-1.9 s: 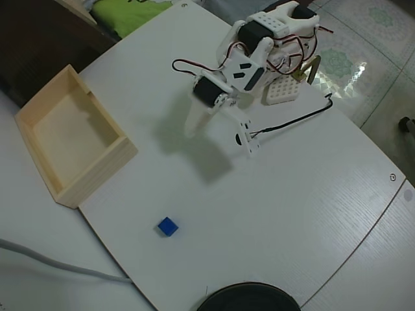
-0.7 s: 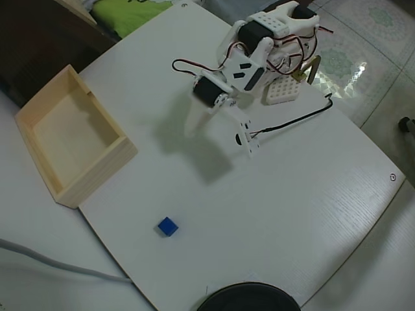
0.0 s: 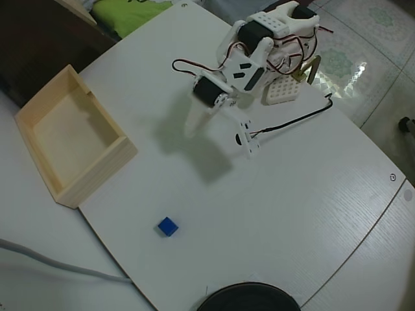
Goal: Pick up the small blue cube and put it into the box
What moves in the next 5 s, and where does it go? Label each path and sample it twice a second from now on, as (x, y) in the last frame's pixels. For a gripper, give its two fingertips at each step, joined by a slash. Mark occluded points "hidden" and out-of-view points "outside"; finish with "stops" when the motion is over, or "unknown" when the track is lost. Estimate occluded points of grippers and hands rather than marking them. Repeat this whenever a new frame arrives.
white robot gripper: (188, 136)/(191, 135) (188, 136)/(191, 135) (188, 136)/(191, 135) (182, 131)/(188, 130) (173, 132)/(180, 131) (161, 143)/(167, 141) (156, 168)/(160, 165) (156, 210)/(161, 205) (155, 220)/(159, 215) (160, 225)/(165, 218) (169, 237)/(177, 219)

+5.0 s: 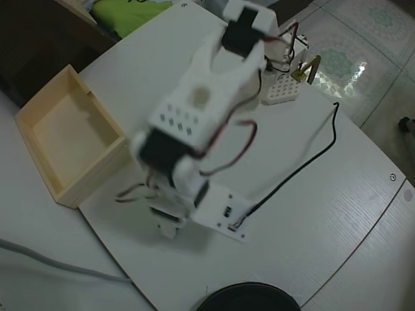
white robot gripper: (169, 237)/(177, 219) (165, 248)/(180, 213) (158, 248)/(175, 213) (152, 245)/(171, 211) (156, 244)/(173, 212) (164, 249)/(178, 217) (161, 245)/(176, 218) (161, 239)/(173, 219) (164, 233)/(172, 220) (161, 233)/(168, 221) (144, 227)/(153, 214)

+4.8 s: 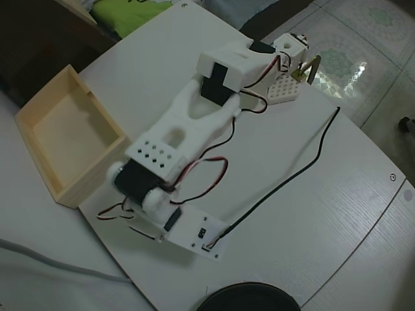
small blue cube: hidden hidden (90, 169) (78, 143) (69, 125) hidden hidden hidden (91, 127) stops
white robot gripper: (156, 235)/(163, 221) (127, 216)/(137, 203) (97, 187)/(108, 176) (70, 146)/(85, 138) (61, 128)/(77, 122) (53, 130)/(77, 122) (51, 131)/(76, 122) (51, 111)/(77, 104) (59, 90)/(87, 85) (103, 81)/(127, 77) (146, 73)/(167, 69)

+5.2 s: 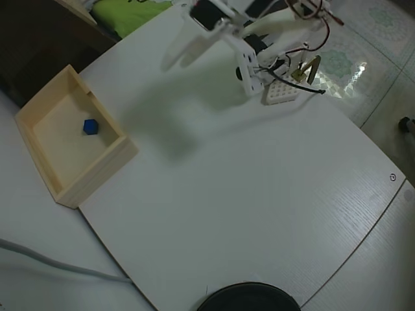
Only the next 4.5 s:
white robot gripper: (163, 69)/(183, 65) (161, 84)/(180, 80) (160, 99)/(176, 95) (161, 113)/(180, 109) (164, 123)/(184, 120) (176, 125)/(187, 123) (183, 125)/(188, 124) stops

